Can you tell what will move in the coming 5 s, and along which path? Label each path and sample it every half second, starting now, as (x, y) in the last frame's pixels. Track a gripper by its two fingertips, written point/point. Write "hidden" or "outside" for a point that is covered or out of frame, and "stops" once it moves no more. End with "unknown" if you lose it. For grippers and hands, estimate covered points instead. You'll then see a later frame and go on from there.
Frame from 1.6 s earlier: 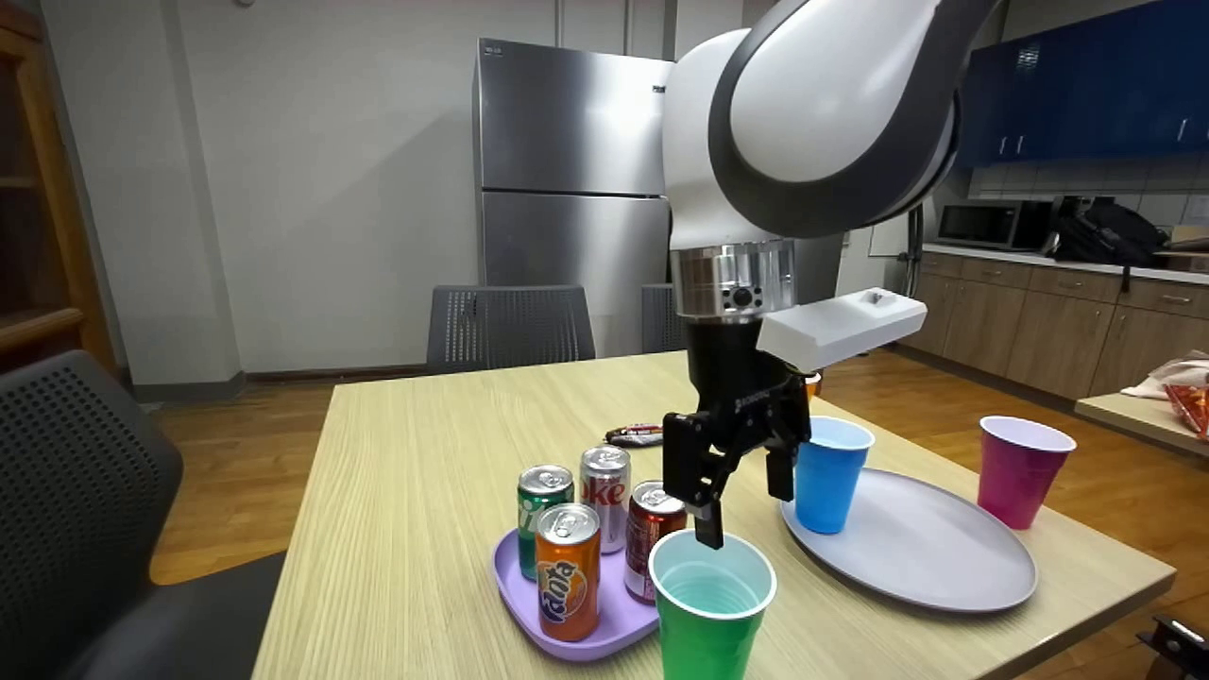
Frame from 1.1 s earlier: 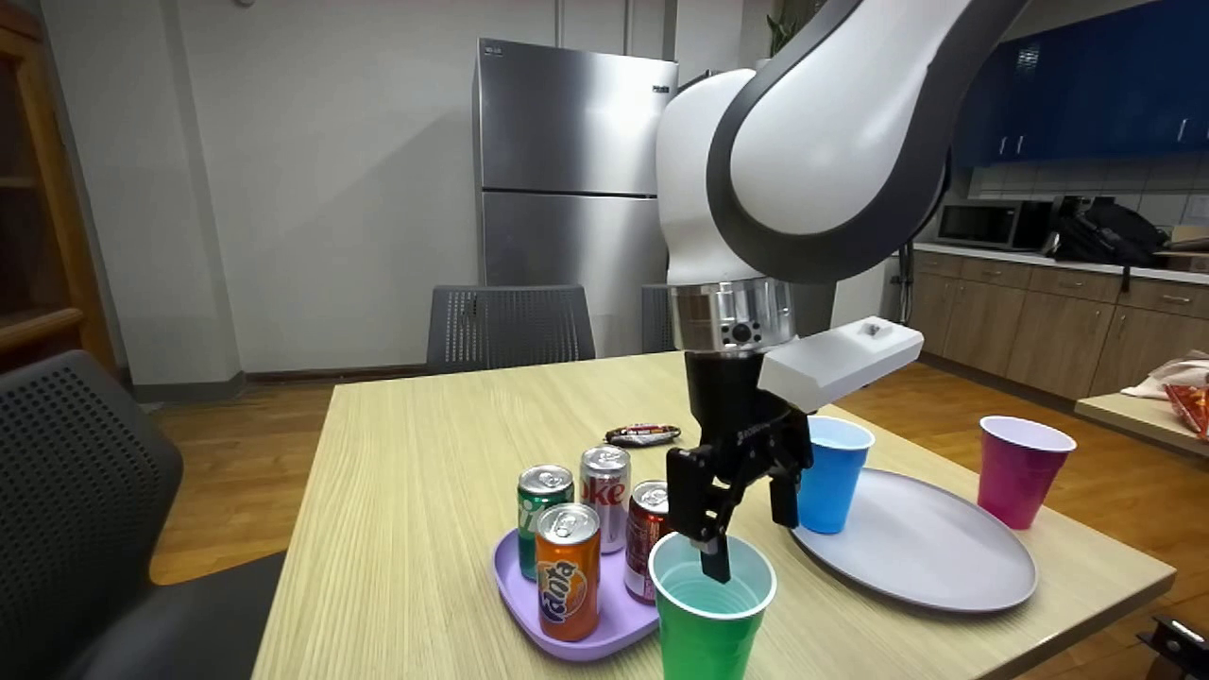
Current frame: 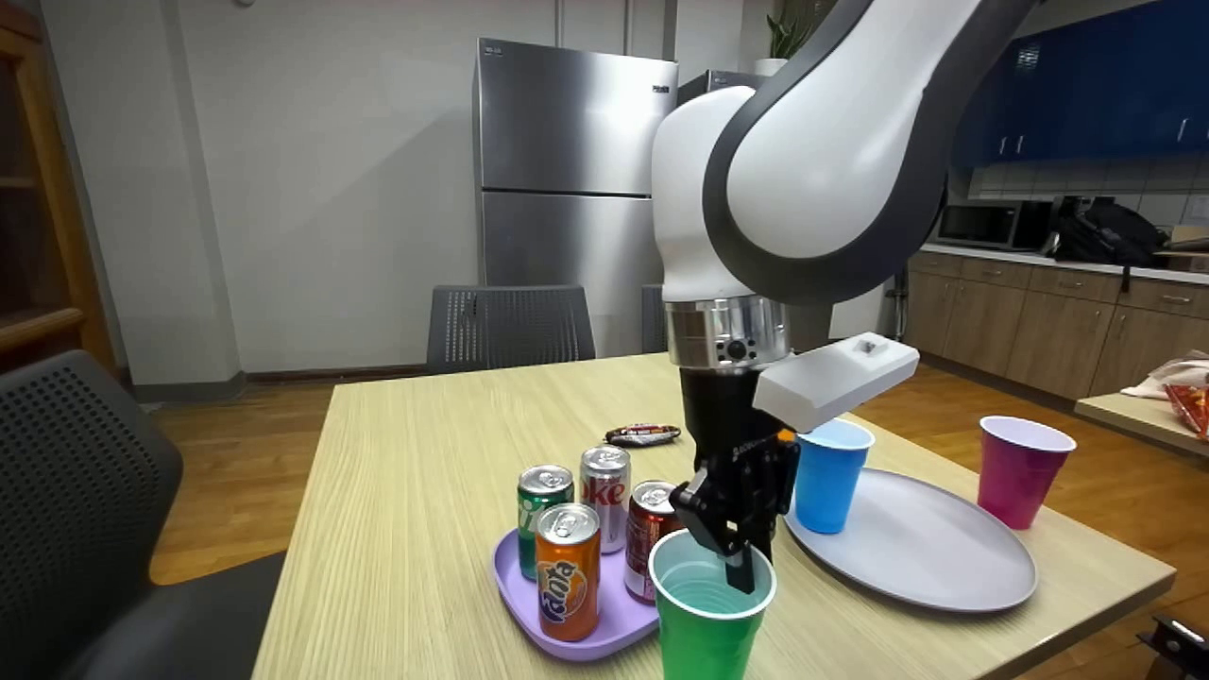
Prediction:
green plastic cup: (708, 620) (676, 576) (645, 532) (637, 490) (676, 454) (717, 424) (762, 423) (809, 440) (852, 457) (870, 471) (885, 484)
gripper: (758, 570)/(741, 586) (730, 555)/(726, 557) (684, 508)/(680, 510) (667, 443)/(663, 445) (699, 399)/(695, 400) (758, 377)/(755, 377) (801, 378)/(798, 378) (847, 395)/(844, 396) (886, 412)/(883, 414) (900, 429)/(898, 431) (917, 449)/(914, 450)

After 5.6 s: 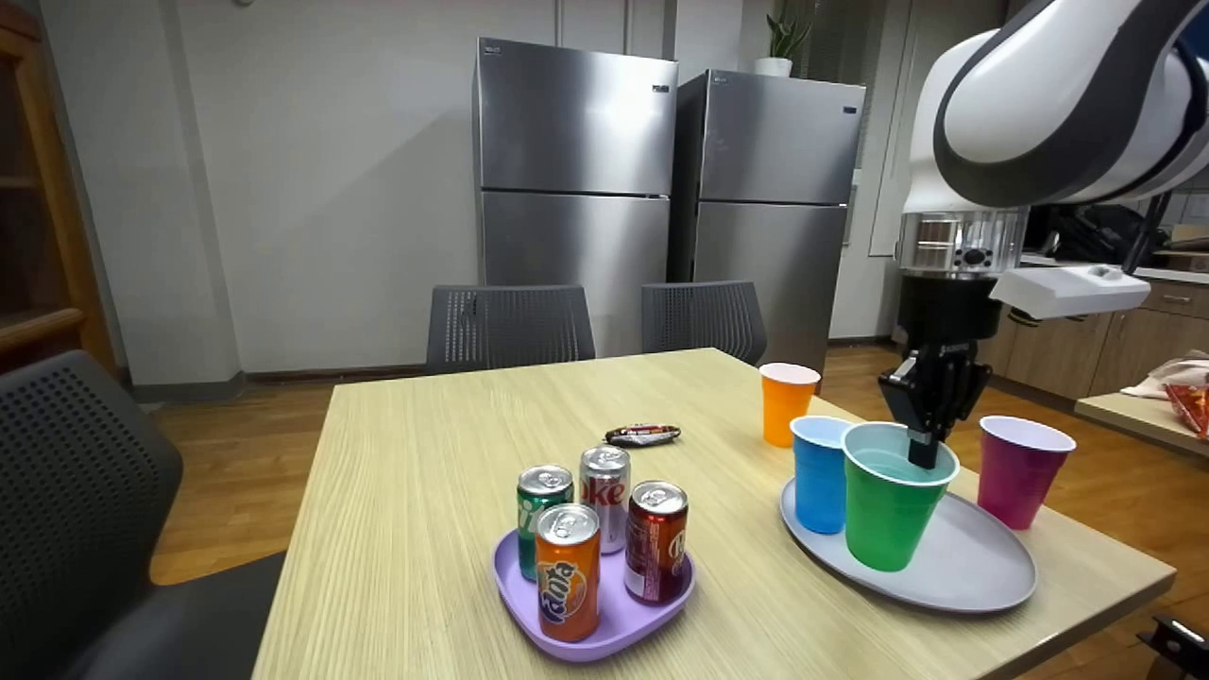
green plastic cup: (895, 493) (905, 505) (909, 510) (911, 520) (917, 524) stops
gripper: (926, 463)/(923, 464) (936, 476)/(933, 477) (941, 482)/(938, 483) (944, 489)/(941, 490) (959, 487)/(930, 497) (986, 450)/(934, 468) (987, 417)/(938, 436) (988, 420)/(939, 439) (988, 420)/(939, 439) (990, 414)/(940, 432) (1014, 409)/(961, 424)

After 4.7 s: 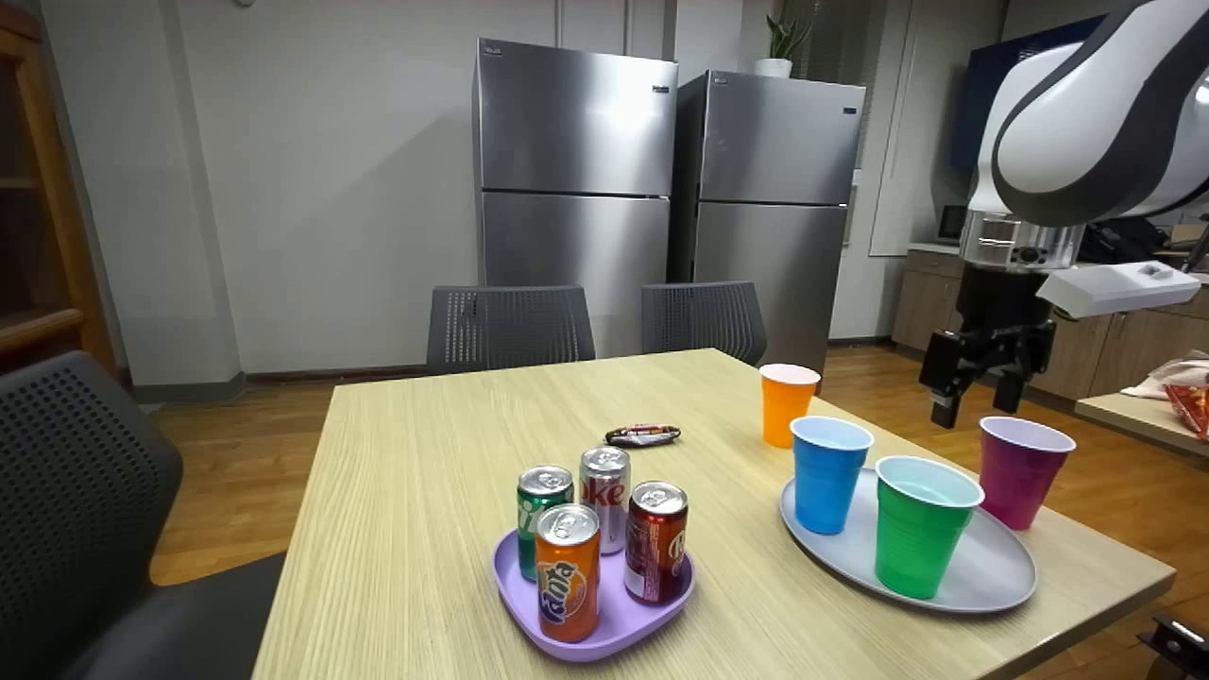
magenta plastic cup: (1020, 470) (1020, 470) (1020, 470) (1020, 470) (1023, 470) (1028, 470) (1020, 461) (995, 450) (980, 449) (978, 456) (977, 462)
gripper: (999, 409)/(947, 426) (1026, 409)/(975, 425) (1026, 424)/(979, 439) (1033, 434)/(989, 450) (1022, 445)/(1002, 454) (1014, 448)/(1012, 449) (1013, 438)/(1011, 439) (992, 422)/(991, 424) (966, 423)/(964, 424) (971, 436)/(970, 438) (977, 444)/(976, 446)

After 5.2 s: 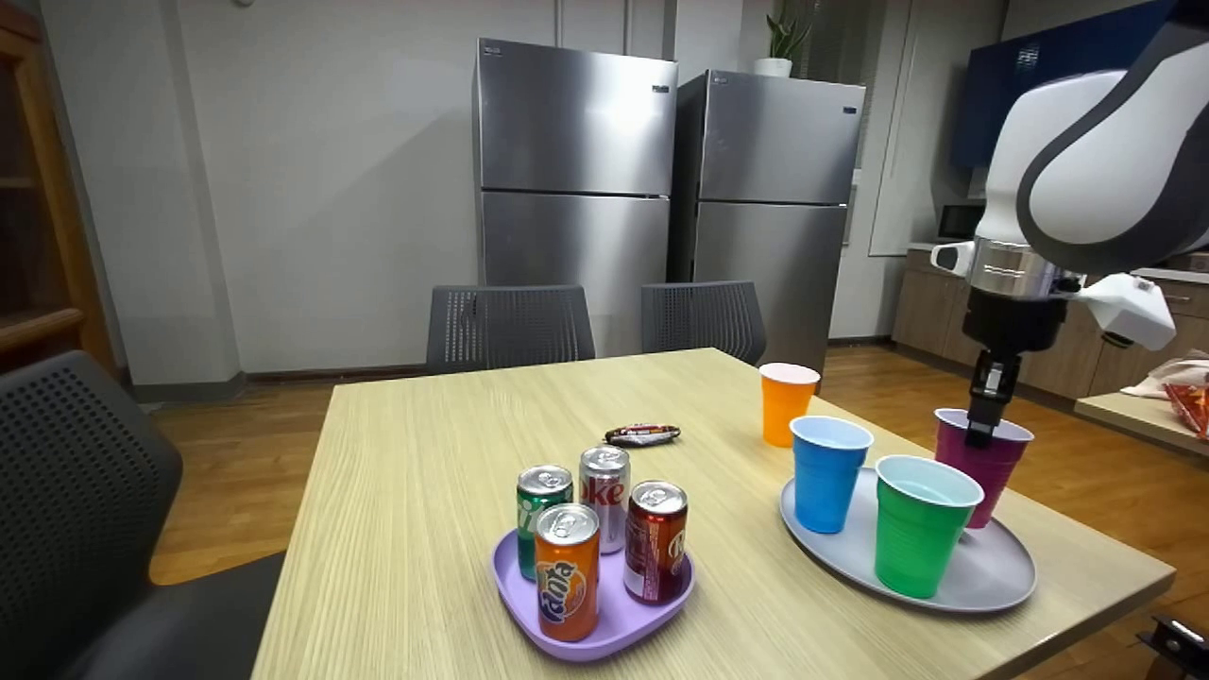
magenta plastic cup: (977, 465) (976, 471) (975, 477) (978, 486) stops
gripper: (977, 444)/(976, 446) (977, 446)/(977, 448) (977, 453)/(977, 455) (978, 453)/(978, 466) (977, 436)/(977, 470) (970, 419)/(962, 453) (962, 406)/(951, 438) (962, 406)/(952, 439) (946, 379)/(930, 409) (903, 353)/(878, 377) (874, 350)/(841, 366)

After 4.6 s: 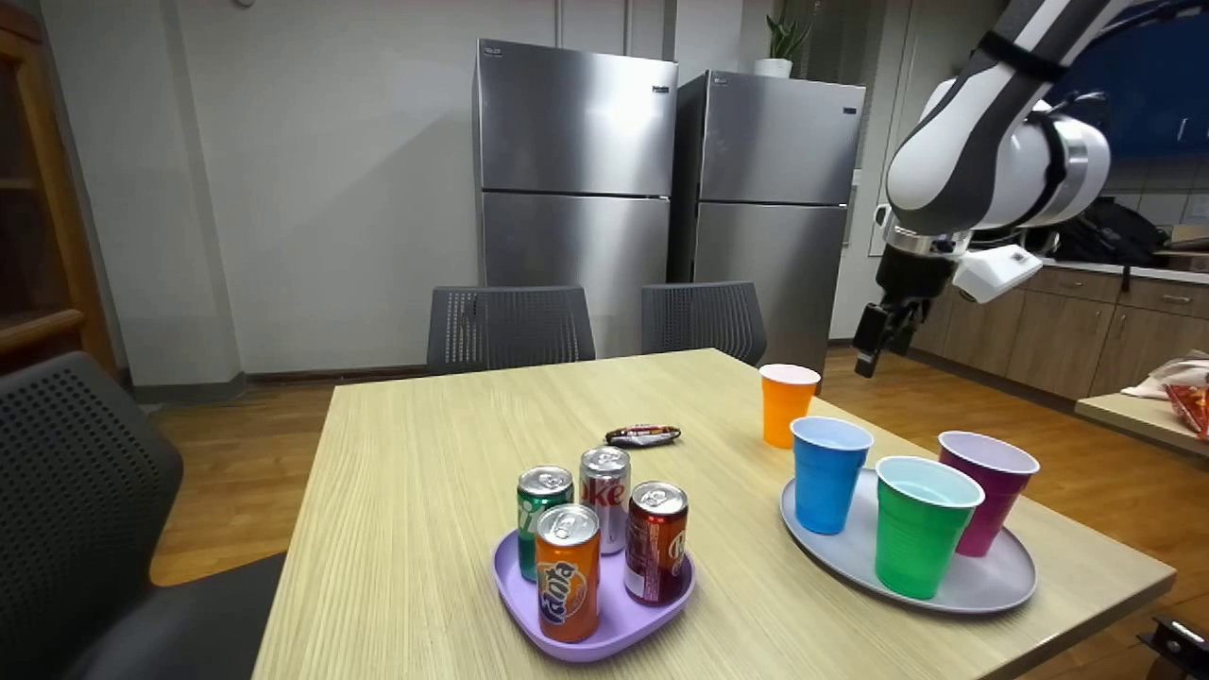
gripper: (895, 353)/(867, 376) (870, 348)/(836, 364) (851, 341)/(815, 355) (845, 342)/(809, 355) (844, 343)/(808, 357) (838, 353)/(801, 365) (829, 358)/(791, 369) (825, 369)/(785, 378) (820, 374)/(786, 382) (808, 382)/(797, 385) (800, 378)/(798, 379)

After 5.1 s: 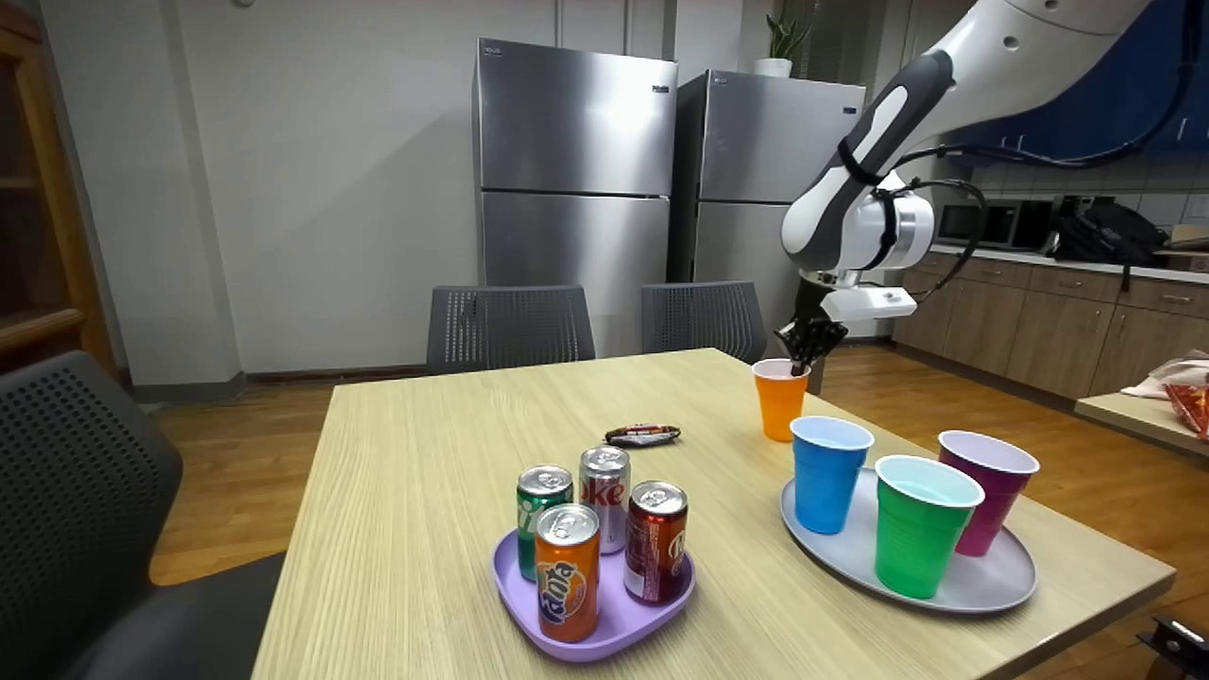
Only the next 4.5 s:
orange plastic cup: (780, 399) (777, 381) (796, 379) (818, 379) (849, 397) (869, 417) (877, 438) (881, 453) (884, 459) (889, 460)
gripper: (800, 378)/(797, 378) (796, 362)/(793, 362) (814, 353)/(811, 353) (837, 358)/(835, 358) (870, 369)/(867, 370) (890, 392)/(888, 392) (898, 410)/(896, 410) (902, 425)/(900, 425) (903, 430)/(901, 430) (913, 431)/(893, 434)

